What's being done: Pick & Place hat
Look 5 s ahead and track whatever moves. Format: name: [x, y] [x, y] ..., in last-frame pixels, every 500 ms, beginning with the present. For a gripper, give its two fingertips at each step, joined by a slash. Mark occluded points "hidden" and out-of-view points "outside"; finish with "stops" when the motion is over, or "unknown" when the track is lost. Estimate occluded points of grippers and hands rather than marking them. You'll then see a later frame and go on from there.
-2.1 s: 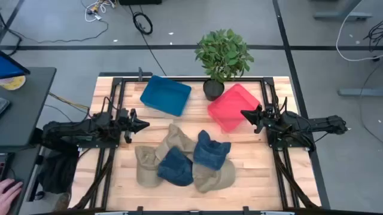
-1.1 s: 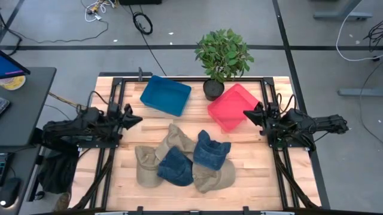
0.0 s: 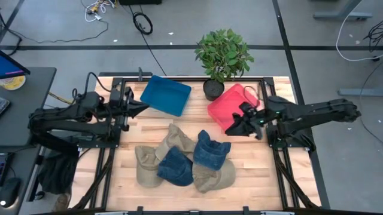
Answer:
blue denim cap: [211, 151] [211, 151] [211, 151] [211, 151] [211, 151] [211, 151] [210, 151] [210, 151] [210, 151] [208, 146] [199, 135]
robot's left gripper: [150, 105]/[150, 106] [155, 107]/[155, 107] stops
robot's right gripper: [226, 134]/[224, 133] [217, 145]/[215, 140] [222, 147]/[221, 141] [218, 155]/[217, 147] [212, 155]/[212, 149] [212, 154]/[212, 149] [214, 149]/[215, 144] [212, 153]/[213, 147] [211, 151]/[211, 151] [212, 148]/[212, 147] [208, 137]/[208, 137]

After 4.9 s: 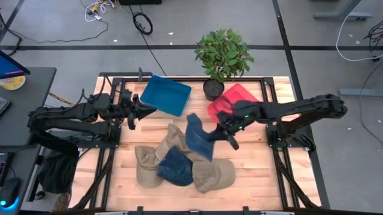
blue denim cap: [200, 138] [197, 124] [215, 118] [229, 107] [234, 102] [235, 100] [235, 100] [235, 103] [236, 104] stops
robot's right gripper: [208, 140]/[208, 140] [206, 130]/[206, 130] [223, 121]/[223, 121] [236, 110]/[236, 110] [240, 103]/[240, 103] [238, 104]/[238, 104] [239, 103]/[239, 103] [236, 104]/[236, 104] [237, 105]/[237, 105] stops

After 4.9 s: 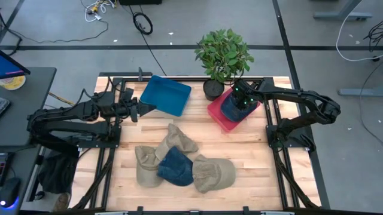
robot's left gripper: [157, 107]/[157, 107] [157, 107]/[157, 107] [157, 114]/[157, 114] [162, 127]/[164, 129] [168, 149]/[172, 152] [168, 162]/[168, 165] [177, 158]/[178, 162] [179, 167]/[182, 173] [179, 167]/[180, 176] [174, 170]/[173, 182] [174, 168]/[174, 179]
robot's right gripper: [237, 107]/[238, 106] [238, 109]/[242, 105] [245, 115]/[248, 112] [229, 123]/[230, 121] [212, 140]/[213, 137] [203, 156]/[203, 153] [205, 160]/[204, 156] [203, 161]/[202, 156] [202, 155]/[202, 150] [201, 152]/[201, 146] [201, 151]/[201, 145]

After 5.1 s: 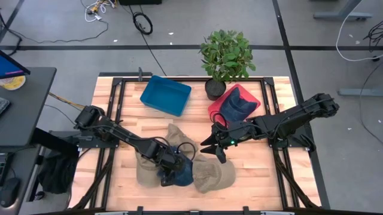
blue denim cap: [176, 167] [176, 167] [174, 171] [178, 164] [184, 159] [190, 156] [190, 158] [191, 160] [193, 161] [194, 159] [208, 164]
robot's left gripper: [174, 167]/[174, 177] [172, 174]/[172, 174] [166, 174]/[166, 174] [161, 175]/[161, 175] [173, 161]/[173, 161] [178, 158]/[178, 158] [179, 159]/[179, 159] [179, 159]/[179, 159] [180, 158]/[180, 158] [185, 156]/[180, 162] [182, 144]/[182, 155]
robot's right gripper: [201, 151]/[201, 145] [201, 151]/[201, 145] [201, 152]/[201, 146] [201, 149]/[201, 143] [198, 145]/[197, 137] [199, 150]/[198, 143] [192, 159]/[191, 152] [195, 161]/[193, 158] [198, 164]/[197, 163] [199, 164]/[199, 164] [209, 160]/[209, 160]

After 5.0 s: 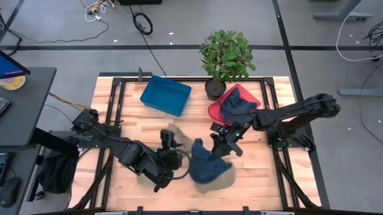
blue denim cap: [208, 164] [227, 140] [239, 123] [241, 113] [239, 107] [237, 105] [236, 107] stops
robot's right gripper: [209, 160]/[209, 160] [235, 145]/[234, 144] [243, 123]/[243, 123] [244, 110]/[244, 110] [241, 101]/[241, 100] [236, 97]/[236, 97] [234, 101]/[234, 101] [231, 103]/[231, 102] [232, 98]/[232, 98] [235, 100]/[235, 99] [234, 103]/[239, 101]

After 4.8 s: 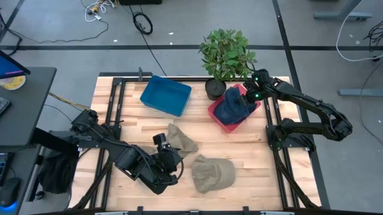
robot's left gripper: [181, 149]/[183, 157] [180, 149]/[183, 157] [181, 147]/[182, 155] [167, 143]/[167, 150] [165, 129]/[166, 135] [171, 130]/[171, 136] [177, 137]/[176, 141] [184, 142]/[183, 147] [181, 149]/[180, 153] [183, 149]/[182, 154] [190, 146]/[190, 151]
robot's right gripper: [235, 103]/[237, 102] [237, 97]/[243, 94] [245, 104]/[249, 102] [253, 109]/[252, 106] [253, 118]/[249, 115] [238, 136]/[234, 134] [229, 150]/[228, 149] [240, 168]/[244, 168] [233, 167]/[238, 168] [229, 170]/[234, 171] [226, 169]/[226, 169]

